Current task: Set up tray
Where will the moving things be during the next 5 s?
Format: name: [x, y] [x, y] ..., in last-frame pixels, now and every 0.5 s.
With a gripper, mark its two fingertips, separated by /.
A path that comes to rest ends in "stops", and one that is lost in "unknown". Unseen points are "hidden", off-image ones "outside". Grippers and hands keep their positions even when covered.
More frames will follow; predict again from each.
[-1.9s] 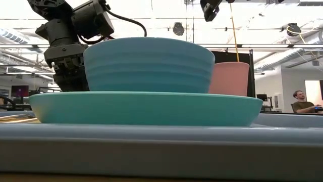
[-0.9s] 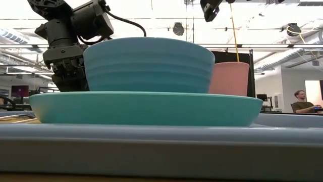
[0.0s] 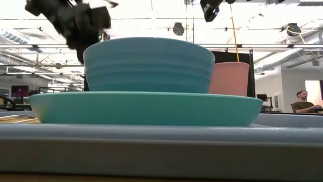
robot's left gripper: [111, 70]/[111, 69] outside outside outside outside outside outside outside outside outside outside
robot's right gripper: outside outside [185, 7]/[185, 8] outside outside outside outside outside outside outside outside

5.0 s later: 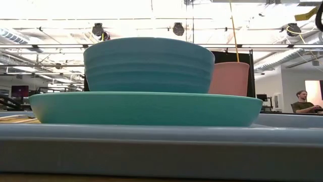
knife with yellow handle: hidden hidden hidden hidden hidden hidden [309, 39] [272, 26] [233, 23] [204, 32] [186, 28]
robot's right gripper: outside outside outside outside outside outside outside [261, 20]/[259, 21] [225, 13]/[224, 12] [200, 30]/[199, 27] [183, 25]/[181, 22]

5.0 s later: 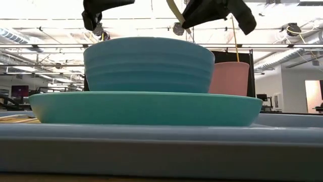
knife with yellow handle: [186, 28] [178, 33] [172, 33] [166, 32] [165, 33] [165, 33] [165, 34] [166, 34] [169, 34] [161, 33] [165, 34]
robot's left gripper: outside [142, 10]/outside [147, 13]/outside [148, 15]/outside [149, 19]/outside [148, 26]/[151, 3] [148, 24]/[150, 9] [146, 27]/[148, 20] [144, 32]/[145, 27] [149, 28]/[151, 13] [149, 22]/[149, 19]
robot's right gripper: [183, 25]/[181, 22] [174, 32]/[173, 30] [168, 36]/[167, 33] [162, 33]/[161, 30] [161, 32]/[160, 30] [161, 33]/[160, 30] [162, 33]/[161, 31] [163, 34]/[162, 32] [164, 37]/[163, 34] [162, 35]/[161, 33] [164, 37]/[163, 35]

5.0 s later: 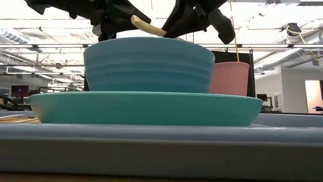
knife with yellow handle: [165, 34] [166, 36] [166, 38] [165, 42] hidden hidden hidden hidden hidden hidden hidden
pink cup: [228, 92] [228, 92] [228, 92] [229, 92] [234, 92] [239, 92] stops
robot's left gripper: [149, 22]/[149, 19] [147, 24]/[148, 10] [145, 35]/[147, 18] [141, 45]/[145, 30] [142, 43]/[145, 27] [123, 68]/[126, 60] [110, 83]/[106, 84] [116, 79]/[111, 81] [123, 92]/[116, 95] [121, 101]/[113, 105] [122, 101]/[114, 105]
robot's right gripper: [164, 37]/[163, 35] [165, 38]/[164, 36] [166, 38]/[165, 36] [166, 32]/[165, 32] [162, 25]/[162, 25] [158, 28]/[158, 28] [161, 24]/[161, 25] [164, 28]/[164, 30] [169, 52]/[169, 52] stops

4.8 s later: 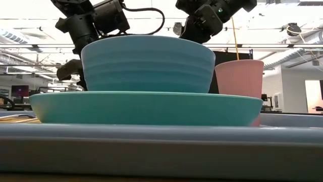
robot's left gripper: [121, 102]/[112, 105] [121, 110]/[113, 113] [122, 111]/[117, 112] [117, 106]/[114, 107] [109, 115]/[102, 114] [117, 114]/[109, 115] [113, 126]/[108, 127] [116, 121]/[113, 121] [116, 100]/[115, 100] [105, 98]/[105, 99] [90, 85]/[92, 85]

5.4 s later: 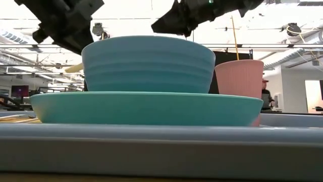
knife with yellow handle: [100, 60] [114, 36] [122, 29] [123, 30] [123, 30] [126, 32] [131, 39] [128, 39] [121, 39] [97, 34] [87, 37]
robot's left gripper: [95, 61]/[98, 61] [110, 43]/[113, 42] [118, 35]/[121, 35] [119, 34]/[122, 34] [120, 36]/[123, 35] [120, 36]/[123, 35] [119, 38]/[125, 36] [115, 28]/[119, 27] [101, 5]/[102, 5] outside outside
robot's right gripper: [152, 27]/[153, 31] [146, 1]/[147, 8] outside/[148, 3] outside/[149, 4] outside/[149, 4] outside [147, 3]/[147, 3] [147, 3]/[147, 3] [138, 2]/[138, 2] outside outside

